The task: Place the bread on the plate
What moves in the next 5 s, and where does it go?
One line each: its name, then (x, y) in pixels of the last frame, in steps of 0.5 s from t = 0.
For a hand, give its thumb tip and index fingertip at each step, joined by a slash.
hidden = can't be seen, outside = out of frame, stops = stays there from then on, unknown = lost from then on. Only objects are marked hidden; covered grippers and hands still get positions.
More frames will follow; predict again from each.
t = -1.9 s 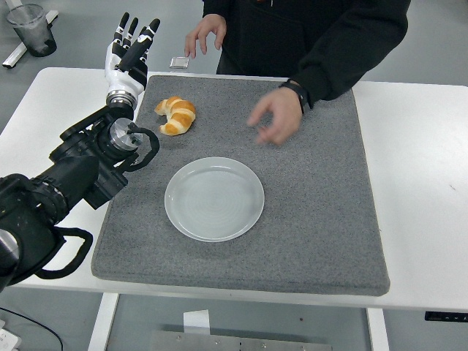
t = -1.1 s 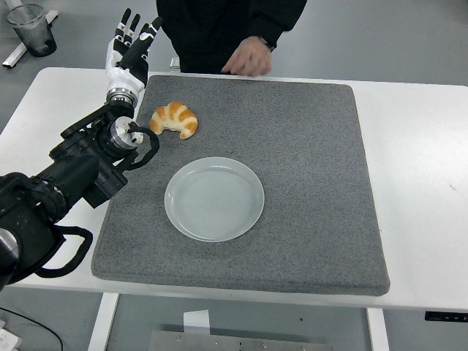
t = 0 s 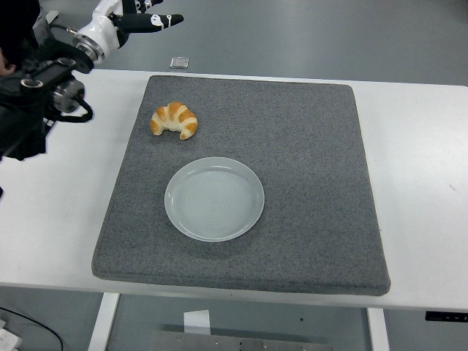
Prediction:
croissant: (174, 120) (174, 120) (174, 120) (174, 120) (174, 120) (174, 120) (174, 120) (173, 123) (185, 90) (200, 25) (232, 33)
white and black robot hand: (183, 18)/(164, 0) (150, 93)/(179, 44) (159, 113)/(195, 74) (160, 124)/(199, 91) (160, 132)/(197, 99) (171, 136)/(206, 103) (174, 137)/(202, 115) (176, 135)/(195, 121) (190, 103)/(207, 87) (206, 38)/(225, 20) (238, 48)/(260, 30)

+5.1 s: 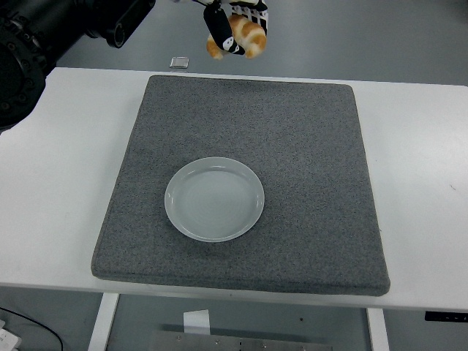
croissant: (238, 37) (262, 108) (235, 151) (191, 176) (201, 183) (211, 187) (212, 187) (220, 184) (232, 182) stops
white and black robot hand: (244, 53)/(266, 35) (264, 123)/(291, 113) (234, 165)/(264, 163) (189, 189)/(217, 189) (200, 196)/(227, 194) (210, 200)/(235, 197) (212, 199)/(237, 197) (215, 197)/(252, 189) (224, 183)/(280, 157) (245, 146)/(294, 101) (236, 52)/(237, 19)

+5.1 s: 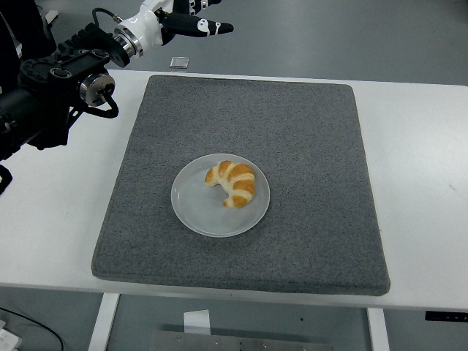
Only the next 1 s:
white and black robot hand: (233, 29)/(221, 0) (179, 6)/(147, 0) (148, 15)/(111, 10)

